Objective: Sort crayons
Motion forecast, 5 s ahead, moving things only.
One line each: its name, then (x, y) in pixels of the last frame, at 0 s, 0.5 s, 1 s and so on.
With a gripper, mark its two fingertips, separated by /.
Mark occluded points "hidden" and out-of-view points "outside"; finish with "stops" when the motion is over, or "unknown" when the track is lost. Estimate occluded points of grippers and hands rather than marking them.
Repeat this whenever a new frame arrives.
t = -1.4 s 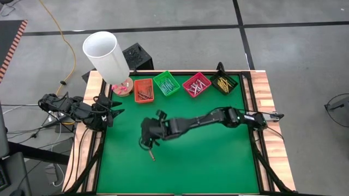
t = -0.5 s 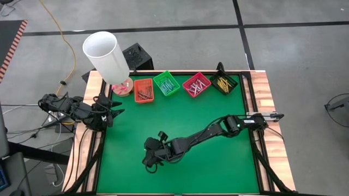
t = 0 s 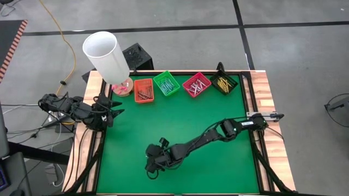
robot's right gripper: (148, 154)/(150, 151) (152, 154)/(153, 152) (153, 153)/(153, 153) (150, 149)/(150, 149) (149, 139)/(149, 139) (143, 120)/(143, 120) (143, 95)/(143, 95) (143, 87)/(143, 87) (142, 87)/(144, 85) (137, 91)/(139, 88) (160, 107)/(160, 103)

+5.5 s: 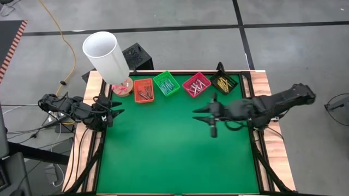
robot's right gripper: (193, 117)/(193, 112) (213, 118)/(213, 113) (219, 114)/(219, 110) (221, 116)/(222, 112) (219, 115)/(220, 111) stops

